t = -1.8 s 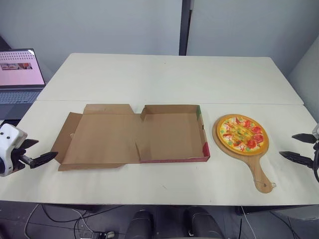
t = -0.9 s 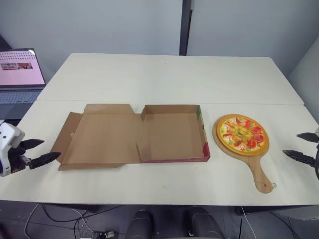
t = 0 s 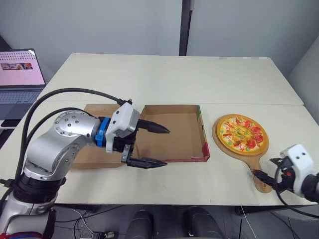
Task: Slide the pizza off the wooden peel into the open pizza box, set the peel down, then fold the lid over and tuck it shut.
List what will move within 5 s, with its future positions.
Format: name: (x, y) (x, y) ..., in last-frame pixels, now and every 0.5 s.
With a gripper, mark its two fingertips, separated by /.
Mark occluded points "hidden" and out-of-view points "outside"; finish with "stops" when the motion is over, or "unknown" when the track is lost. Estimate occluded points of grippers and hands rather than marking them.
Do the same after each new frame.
toy pizza: (242, 134) (244, 127) (245, 119) (238, 114) (216, 111) (194, 109) (184, 119) (176, 133) (171, 138) stops
wooden pizza peel: (243, 145) (245, 137) (247, 129) (241, 122) (221, 117) (201, 111) (215, 106) (238, 100) (252, 119) (253, 136) (250, 139)
left gripper: (170, 132)/(167, 164) (165, 128)/(165, 158) (159, 123)/(163, 152) (153, 119)/(160, 146) (147, 116)/(153, 142) (140, 112)/(147, 138) (142, 111)/(149, 137) (147, 110)/(154, 137) (163, 109)/(167, 136) (168, 105)/(172, 131) (161, 99)/(167, 125)
right gripper: (270, 159)/(252, 171) (267, 153)/(255, 162) (265, 147)/(258, 152) (258, 140)/(254, 143) (243, 129)/(239, 135) (229, 118)/(224, 126) (243, 115)/(238, 122) (264, 115)/(259, 120) (271, 138)/(267, 141) (271, 146)/(263, 152) (273, 134)/(257, 146)

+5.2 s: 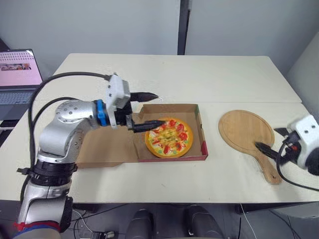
toy pizza: (170, 137) (170, 137) (172, 137) (171, 137) (169, 137) (166, 137) (162, 137) (154, 136) (143, 140) (137, 140) (137, 140)
cardboard pizza box: (132, 136) (132, 136) (132, 136) (132, 136) (130, 134) (124, 128) (119, 122) (112, 112) (123, 114) (125, 115) (126, 115)
left gripper: (159, 97)/(165, 122) (90, 117)/(106, 124) (78, 157)/(75, 171) (81, 153)/(81, 169) (81, 153)/(82, 160) (77, 144)/(77, 150) (72, 136)/(72, 140) (68, 119)/(67, 122) (80, 109)/(79, 111) (84, 103)/(83, 105) (84, 102)/(83, 104)
right gripper: (274, 129)/(255, 143) (200, 103)/(195, 129) (181, 110)/(181, 137) (181, 110)/(181, 138) (183, 110)/(182, 134) (188, 110)/(187, 125) (193, 109)/(192, 116) (194, 111)/(193, 113) (190, 124)/(189, 126) (184, 123)/(183, 125) (172, 84)/(163, 93)

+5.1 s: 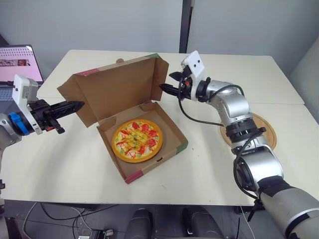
toy pizza: (137, 140) (137, 140) (155, 135) (172, 129) (174, 130) (173, 130) (167, 131) (164, 133) (164, 134) stops
cardboard pizza box: (126, 115) (126, 115) (151, 109) (176, 103) (179, 107) (179, 106) (176, 109) (172, 113) stops
left gripper: (84, 103)/(83, 105) (85, 103)/(84, 105) (113, 93)/(112, 95) (141, 83)/(140, 85) (145, 84)/(144, 86) (145, 83)/(144, 85) (142, 83)/(141, 85) (138, 86)/(137, 88) (138, 87)/(137, 89) (140, 87)/(139, 89) (141, 87)/(140, 89)
right gripper: (169, 75)/(159, 86) (158, 74)/(156, 76) (185, 70)/(182, 72) (211, 66)/(209, 68) (222, 89)/(218, 93) (227, 124)/(222, 128) (208, 142)/(207, 144) (217, 118)/(208, 124) (224, 97)/(212, 105) (218, 94)/(210, 99) (212, 91)/(209, 93)

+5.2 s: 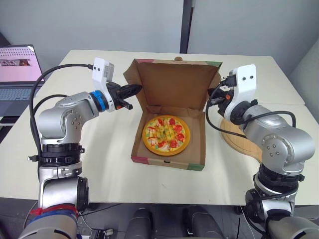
toy pizza: (166, 135) (166, 137) (165, 138) (166, 139) (168, 140) (168, 142) (168, 143) hidden hidden hidden hidden
cardboard pizza box: (171, 113) (172, 123) (171, 133) (171, 139) (174, 140) (174, 141) (174, 143) stops
left gripper: (142, 87)/(141, 89) (141, 98)/(140, 100) (137, 109)/(136, 112) (135, 118)/(135, 120) (137, 121)/(137, 124) (133, 128)/(136, 134) (128, 135)/(135, 144) (135, 136)/(141, 145) (148, 134)/(151, 139) (162, 131)/(161, 134) (163, 133)/(163, 136)
right gripper: (210, 89)/(208, 91) (209, 100)/(207, 102) (210, 120)/(208, 122) (213, 137)/(208, 141) (216, 142)/(204, 149) (212, 134)/(204, 138) (207, 125)/(204, 128) (210, 125)/(209, 127) (218, 131)/(217, 133) (226, 136)/(225, 138) (222, 141)/(221, 143)

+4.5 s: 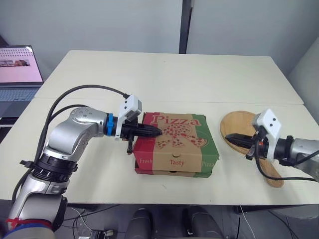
left gripper: (162, 131)/(161, 134) (163, 133)/(163, 136) (164, 135)/(164, 137) (166, 137)/(165, 139) (168, 141)/(168, 143) (171, 145)/(170, 147) (168, 152)/(167, 154) (168, 152)/(167, 154) (167, 151)/(166, 153) (166, 151)/(166, 153) (164, 148)/(163, 150)
right gripper: (226, 136)/(225, 138) (222, 141)/(221, 143) (218, 146)/(218, 148) (214, 150)/(213, 153) (209, 146)/(206, 159) (204, 142)/(199, 164) (202, 148)/(196, 168) (208, 153)/(205, 162) (211, 156)/(210, 158) (215, 156)/(215, 158) (206, 156)/(205, 158)

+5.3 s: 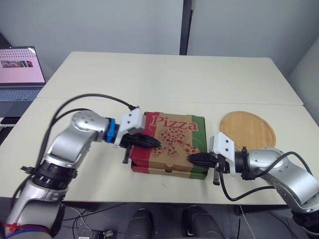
left gripper: (161, 144)/(160, 146) (127, 145)/(126, 147) (140, 150)/(139, 153) (132, 140)/(131, 142) (146, 153)/(146, 155) (142, 150)/(142, 152) (133, 140)/(133, 142) (135, 148)/(135, 150) (134, 151)/(133, 154) (119, 148)/(118, 151) (99, 144)/(98, 146)
right gripper: (187, 157)/(187, 159) (187, 158)/(186, 160) (186, 156)/(186, 158) (186, 159)/(186, 161) (187, 162)/(187, 164) (195, 150)/(195, 152) (207, 142)/(206, 144) (208, 146)/(207, 148) (204, 145)/(203, 147) (215, 144)/(214, 146) (230, 144)/(230, 146)

